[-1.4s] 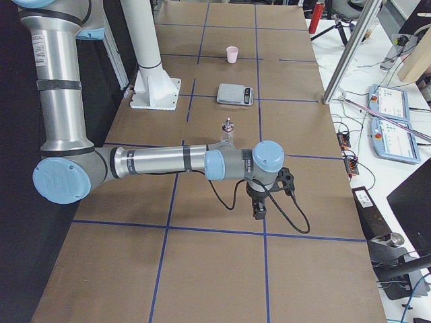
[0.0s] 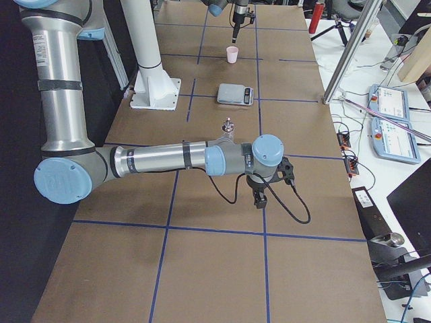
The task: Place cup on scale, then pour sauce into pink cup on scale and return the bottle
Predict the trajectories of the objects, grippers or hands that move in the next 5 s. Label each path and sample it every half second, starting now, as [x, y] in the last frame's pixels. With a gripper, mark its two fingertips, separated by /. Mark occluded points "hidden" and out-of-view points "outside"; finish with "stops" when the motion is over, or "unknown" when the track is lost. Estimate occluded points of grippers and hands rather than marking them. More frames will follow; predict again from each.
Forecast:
pink cup: [232, 55] [232, 55] [232, 55] [235, 55] [237, 55] [237, 61] [236, 71] [235, 81] [234, 84] hidden hidden
robot's left gripper: [234, 40]/[232, 45] [233, 44]/[231, 49] [233, 48]/[231, 52] [233, 52]/[233, 52] [235, 50]/[235, 50] [234, 59]/[234, 60] [233, 72]/[233, 72] [233, 78]/[233, 78] [233, 80]/[233, 80] [232, 79]/[232, 82] [234, 65]/[234, 68]
robot's right gripper: [250, 181]/[256, 203] [248, 183]/[255, 205] [247, 184]/[254, 206] [246, 185]/[253, 207] [247, 181]/[254, 204] [248, 178]/[256, 199] [248, 177]/[257, 198] [247, 174]/[255, 195] [247, 174]/[255, 195] [247, 172]/[255, 193] [247, 150]/[254, 171]

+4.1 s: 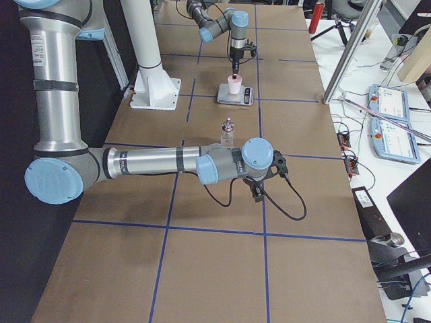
robot's left gripper: [233, 80]/[233, 80] [232, 77]/[232, 80] [234, 60]/[234, 62] [239, 51]/[239, 53] stops
robot's right gripper: [247, 173]/[255, 195] [247, 169]/[256, 190] [246, 139]/[253, 159] [241, 111]/[246, 129] [233, 101]/[235, 117] [226, 106]/[225, 122] [219, 113]/[218, 127] [222, 121]/[221, 134] [225, 122]/[223, 135] [225, 125]/[224, 137] [226, 127]/[224, 140]

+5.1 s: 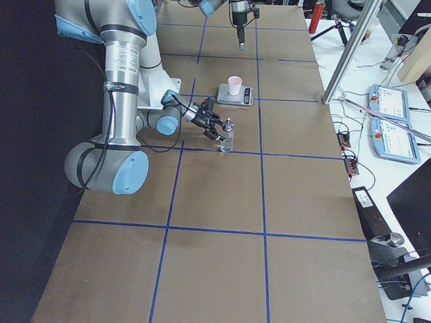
clear glass sauce bottle: [228, 136] [228, 136] [228, 136] [228, 136] [228, 136] [228, 135] [229, 133] [231, 126] [233, 114] [236, 101] [239, 91]
robot's right gripper: [226, 127]/[224, 140] [226, 130]/[224, 142] [226, 130]/[225, 142] [226, 131]/[225, 143] [229, 132]/[228, 144] [233, 131]/[232, 143] [235, 133]/[234, 142] [236, 126]/[237, 134] [238, 113]/[239, 119] [241, 97]/[243, 100] [243, 96]/[246, 95]

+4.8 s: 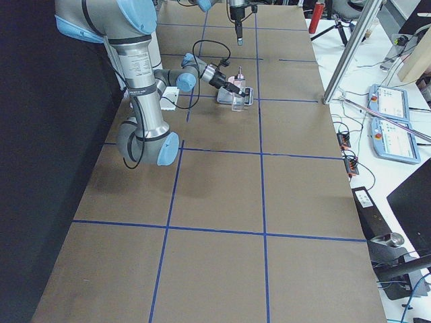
robot's left gripper: [238, 44]/[239, 47] [240, 38]/[241, 41] [243, 32]/[243, 36] stops
robot's right gripper: [242, 96]/[245, 97] [243, 95]/[247, 92] [243, 92]/[247, 86] [245, 93]/[249, 85] [247, 95]/[250, 85] [248, 92]/[251, 81] [250, 91]/[252, 80] [250, 91]/[253, 80] [249, 93]/[251, 85] [244, 88]/[246, 87] [241, 95]/[243, 100]

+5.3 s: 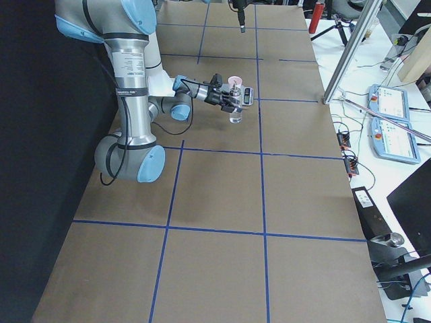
clear glass sauce bottle: [236, 105] [234, 121] [233, 129] [233, 133] [233, 134] [232, 135] stops
robot's right gripper: [241, 103]/[242, 110] [240, 118]/[239, 128] [239, 128]/[239, 138] [239, 132]/[238, 141] [238, 132]/[238, 142] [238, 133]/[237, 142] [237, 134]/[237, 143] [236, 134]/[235, 147] [233, 133]/[232, 146] [226, 133]/[226, 146] [216, 134]/[217, 147]

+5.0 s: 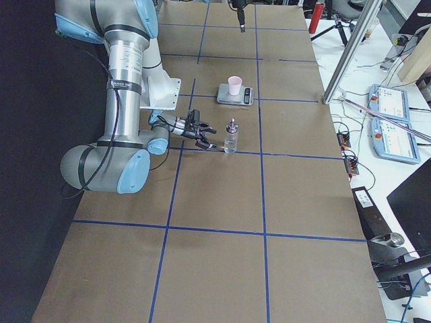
robot's left gripper: [241, 31]/[242, 35] [241, 30]/[242, 34] [241, 30]/[241, 34] [241, 31]/[242, 35] [245, 30]/[244, 35] [254, 19]/[251, 26] [261, 4]/[258, 11] outside/[256, 2] outside/[248, 2] stops
robot's right gripper: [217, 134]/[217, 147] [208, 140]/[209, 154] [207, 146]/[208, 161] [213, 153]/[214, 168] [224, 164]/[225, 180] [240, 170]/[242, 187] [264, 175]/[268, 193] [259, 192]/[266, 212] [246, 197]/[253, 220] [248, 195]/[255, 218] [243, 203]/[250, 226]

